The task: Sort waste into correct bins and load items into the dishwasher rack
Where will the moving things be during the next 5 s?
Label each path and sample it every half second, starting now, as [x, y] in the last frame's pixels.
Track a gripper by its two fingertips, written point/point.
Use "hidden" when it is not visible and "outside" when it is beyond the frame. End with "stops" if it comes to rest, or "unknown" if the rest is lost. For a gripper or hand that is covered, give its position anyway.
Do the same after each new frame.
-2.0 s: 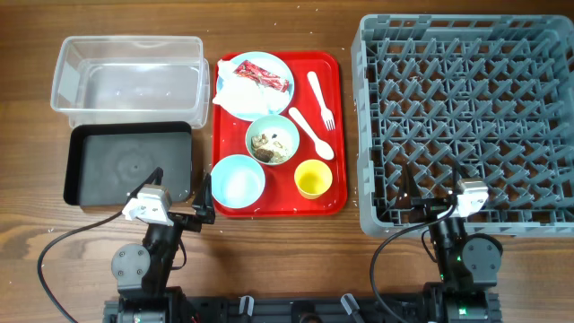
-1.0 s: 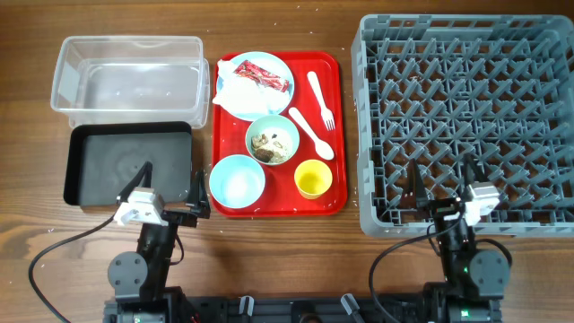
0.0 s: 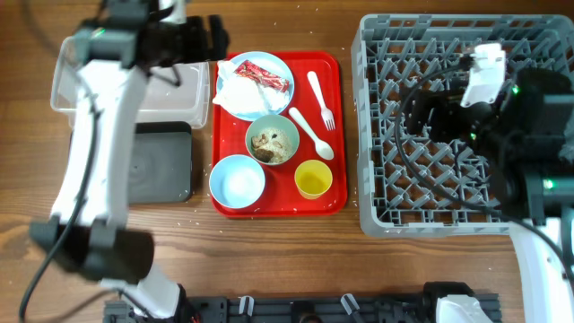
crumpled white napkin: [246, 91] [246, 91] [247, 92] [235, 70] [179, 85] [157, 92] stops
red wrapper: [262, 76] [262, 76] [264, 84] [245, 57] [184, 71] [160, 76] stops
green bowl: [272, 140] [272, 140] [272, 140] [272, 140] [272, 140] [272, 140] [272, 140] [272, 140] [268, 138] [175, 139] [146, 137]
rice and food scraps: [271, 145] [271, 145] [271, 145] [271, 145] [271, 145] [271, 145] [271, 145] [271, 145] [267, 144] [169, 146] [139, 160]
robot's left gripper: [182, 43]/[229, 39] [234, 73]/[273, 62] [248, 87]/[261, 83] [236, 53]/[236, 53] [139, 64]/[147, 58] [142, 61]/[175, 41] [268, 112]/[295, 108] [290, 139]/[303, 137] [294, 137]/[294, 137] [178, 114]/[178, 114] [147, 128]/[147, 128]
robot's right gripper: [401, 91]/[450, 83] [391, 107]/[434, 106] [390, 112]/[433, 112] stops

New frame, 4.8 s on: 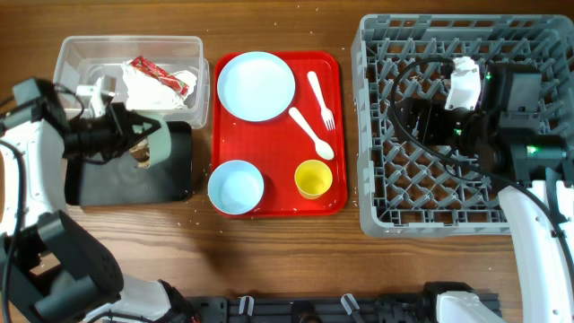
green bowl: [149, 139] [142, 134] [140, 131] [213, 132] [272, 134] [273, 137] [274, 139] stops
rice and food scraps: [141, 152] [137, 172] [141, 170] stops
yellow cup: [313, 179] [313, 179] [313, 179] [313, 179] [313, 174] [313, 153] [314, 132] [312, 110] [309, 92] [318, 84] [391, 166]
robot's left gripper: [159, 124]/[159, 124] [129, 118]/[129, 118] [122, 114]/[121, 114] [234, 87]/[234, 87] [292, 139]/[294, 140] [294, 145]/[315, 151] [295, 174]/[301, 176] [285, 98]/[285, 98] [294, 97]/[294, 97] [295, 101]/[294, 94] [261, 104]/[283, 98]
robot's right gripper: [390, 111]/[433, 112] [390, 113]/[433, 114] [390, 113]/[433, 115] [390, 111]/[433, 113] [390, 111]/[433, 113] [390, 111]/[433, 113] [387, 113]/[428, 117] [360, 107]/[388, 104] [324, 112]/[334, 81] [313, 104]/[318, 86] [390, 160]/[416, 169]

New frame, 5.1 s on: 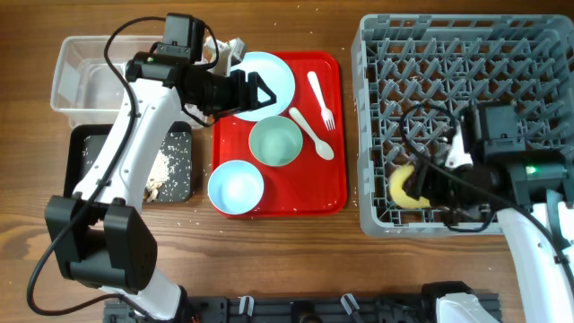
green bowl: [275, 141] [275, 141] [275, 141] [275, 141] [349, 85] [404, 42] [404, 38] [391, 60] [383, 73] stops
yellow cup: [409, 187] [397, 197] [395, 201] [392, 205] stops
light blue bowl: [236, 187] [236, 187] [236, 187] [236, 187] [236, 187] [236, 187] [236, 187] [236, 187] [236, 187] [236, 176] [297, 151]
robot's left gripper: [251, 105]/[276, 100] [241, 104]/[269, 100] [227, 102]/[254, 95] [183, 93]/[213, 82] [179, 95]/[216, 81] stops
robot's right gripper: [406, 185]/[434, 197] [389, 190]/[418, 199] [346, 111]/[378, 118] [300, 146]/[311, 148] [310, 139]/[310, 139] [451, 29]/[452, 29] [416, 34]/[416, 34] [374, 46]/[397, 32] [273, 104]/[305, 98] [258, 175]/[260, 175] [401, 111]/[401, 111]

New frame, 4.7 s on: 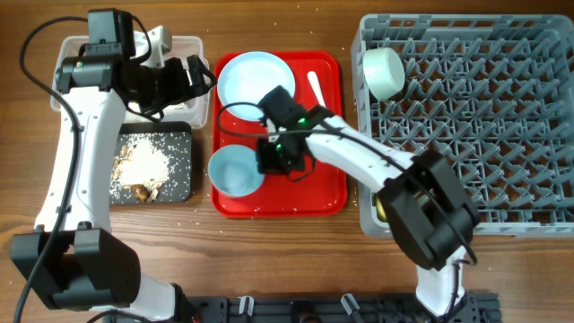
light blue bowl: [236, 170] [337, 138] [439, 105] [418, 111] [400, 118] [393, 131] [387, 141] stops
light blue plate: [256, 86] [256, 86] [256, 86] [256, 86] [256, 86] [256, 86] [258, 90] [311, 91] [474, 48] [442, 72] [440, 73]
white plastic spoon: hidden hidden [312, 135] [312, 135] [311, 135] [308, 140] [306, 146] [308, 155] stops
robot's right gripper: [265, 170]/[265, 170] [479, 117]/[480, 117] [448, 101]/[449, 101] [421, 107]/[427, 103] [362, 124]/[397, 101] [276, 72]/[306, 74] [284, 107]/[291, 109] [362, 55]/[363, 55] [491, 44]/[492, 44] [431, 52]/[486, 36] [309, 140]/[329, 131]

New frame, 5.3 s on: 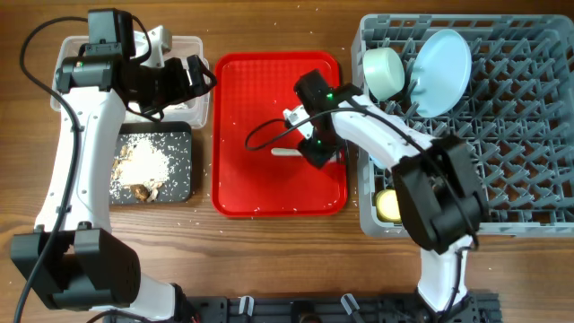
white plastic spoon: [308, 155] [304, 148] [453, 148] [425, 165] hidden hidden [419, 169] stops
white plastic fork: hidden hidden [321, 100] [321, 100] [321, 100] [324, 106] [358, 92] [419, 139] stops
robot's right gripper: [312, 163]/[324, 150] [307, 157]/[309, 156] [450, 138]/[452, 138] [395, 80]/[418, 78] [318, 110]/[337, 108] [328, 114]/[333, 113] [357, 93]/[365, 92] [427, 139]/[428, 140] [468, 140]/[535, 142] [447, 96]/[514, 90] [400, 168]/[448, 160]

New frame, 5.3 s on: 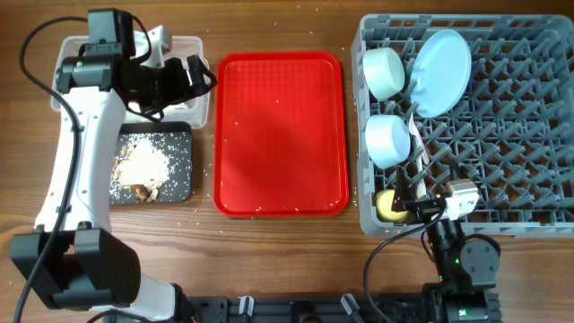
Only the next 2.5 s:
robot's left gripper: [178, 95]/[215, 81] [170, 94]/[209, 80] [168, 142]/[212, 149] [164, 173]/[208, 178] [159, 169]/[205, 175] [159, 169]/[205, 175]

